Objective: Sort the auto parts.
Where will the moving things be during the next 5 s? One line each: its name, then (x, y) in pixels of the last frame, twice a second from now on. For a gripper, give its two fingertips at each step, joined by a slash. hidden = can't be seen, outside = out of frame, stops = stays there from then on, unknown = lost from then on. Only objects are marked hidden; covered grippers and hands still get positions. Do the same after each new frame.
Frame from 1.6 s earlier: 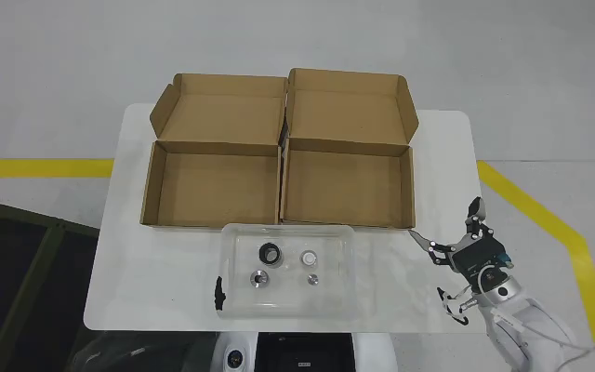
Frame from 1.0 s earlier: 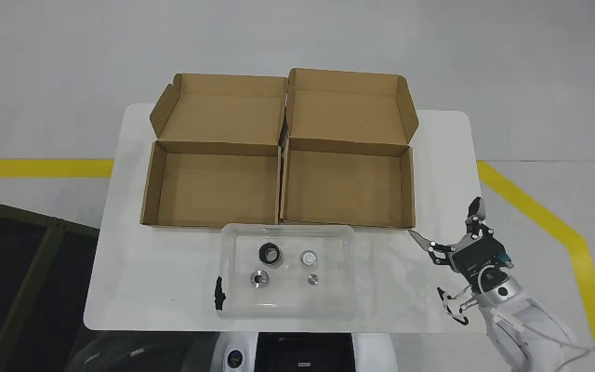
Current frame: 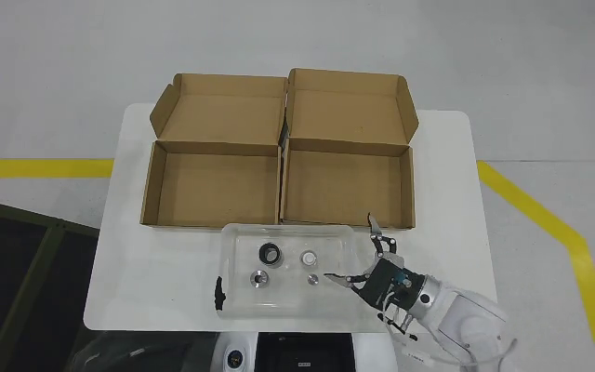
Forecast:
white plastic bottle: (309, 259) (309, 259) (309, 259) (309, 259) (309, 259) (303, 259) (293, 252) (297, 233) (308, 213) (315, 194) (312, 180)
robot's right gripper: (325, 279)/(362, 217) (295, 304)/(319, 236) (292, 306)/(309, 240) (293, 297)/(309, 235) (296, 276)/(304, 246) (294, 268)/(298, 250) (280, 266)/(285, 245) (285, 242)/(294, 219) (296, 224)/(306, 202) (303, 201)/(314, 182) (300, 183)/(310, 167)

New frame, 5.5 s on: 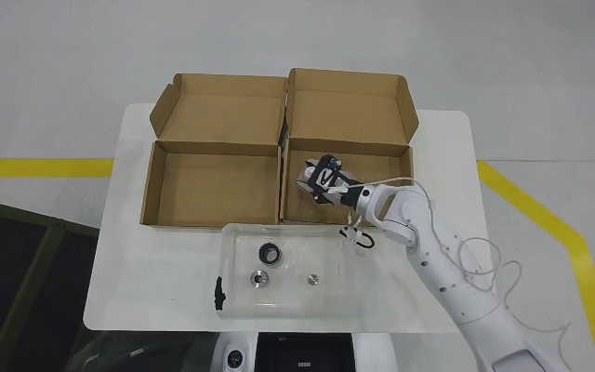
robot's right gripper: (297, 181)/(305, 167) (294, 183)/(306, 163) (287, 186)/(317, 133) (288, 224)/(311, 156) (298, 275)/(316, 205) (305, 300)/(315, 230) (311, 305)/(318, 238) (312, 297)/(316, 238) (312, 300)/(312, 247) (312, 301)/(308, 254) (311, 295)/(307, 263)

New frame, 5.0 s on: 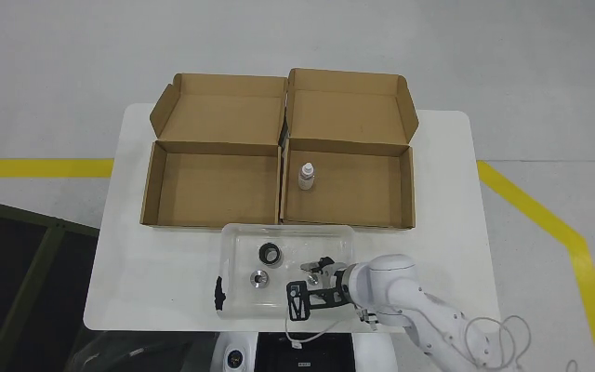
small silver-topped part: (312, 279) (312, 279) (304, 277) (286, 263) (288, 247) (303, 227) (319, 208) (334, 188) (336, 184) (327, 185) (327, 185)
robot's right gripper: (311, 295)/(307, 263) (312, 288)/(309, 269) (302, 282)/(300, 273) (285, 270)/(285, 261) (284, 250)/(286, 240) (291, 239)/(294, 229) (308, 213)/(312, 204) (327, 190)/(329, 182) (332, 181)/(334, 173) (325, 186)/(327, 179) (320, 204)/(332, 158)

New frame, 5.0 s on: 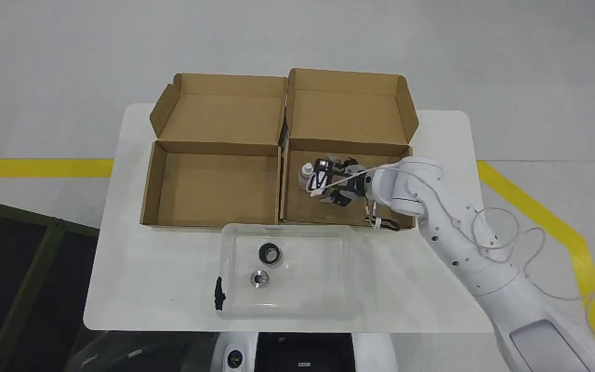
robot's right gripper: (320, 204)/(332, 158) (314, 195)/(341, 138) (281, 235)/(309, 165) (262, 273)/(281, 203) (256, 299)/(267, 230) (258, 304)/(267, 237) (258, 296)/(267, 236) (259, 278)/(268, 238) (261, 272)/(268, 241) (259, 272)/(267, 237) (260, 272)/(269, 236)

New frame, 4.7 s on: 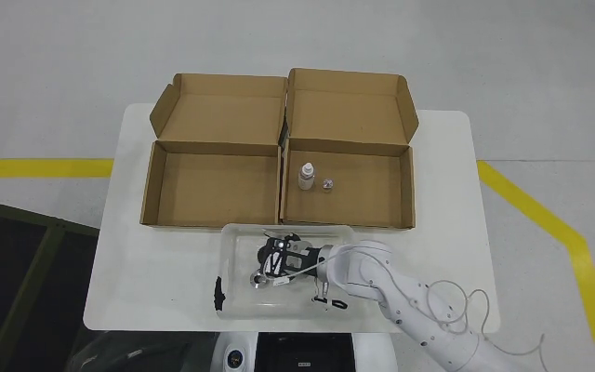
black cylindrical sleeve: (269, 255) (269, 254) (265, 250) (262, 245) (267, 229) (275, 214) (274, 202) (266, 191) (258, 179) (249, 168) (252, 172)
robot's right gripper: (259, 275)/(268, 234) (260, 269)/(268, 237) (259, 269)/(266, 242) (251, 266)/(258, 236) (255, 246)/(265, 214) (263, 229)/(274, 198) (261, 217)/(273, 186) (258, 191)/(271, 163) (248, 181)/(261, 156) (238, 178)/(250, 154) (238, 178)/(249, 154)

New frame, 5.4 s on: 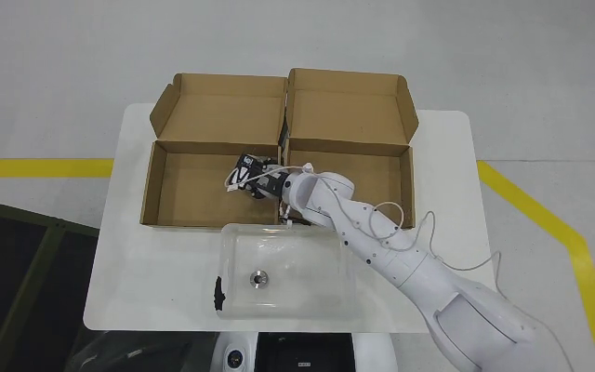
silver metal ring: (259, 279) (259, 279) (259, 279) (259, 279) hidden (259, 279) (259, 279) (259, 279) (259, 279) (258, 276) (255, 262)
robot's right gripper: (238, 183)/(249, 160) (225, 197)/(247, 143) (214, 233)/(229, 168) (224, 274)/(234, 203) (235, 302)/(240, 231) (247, 304)/(252, 236) (252, 298)/(256, 248) (253, 303)/(256, 251) (253, 298)/(255, 257) (250, 286)/(250, 268) (245, 272)/(247, 253)

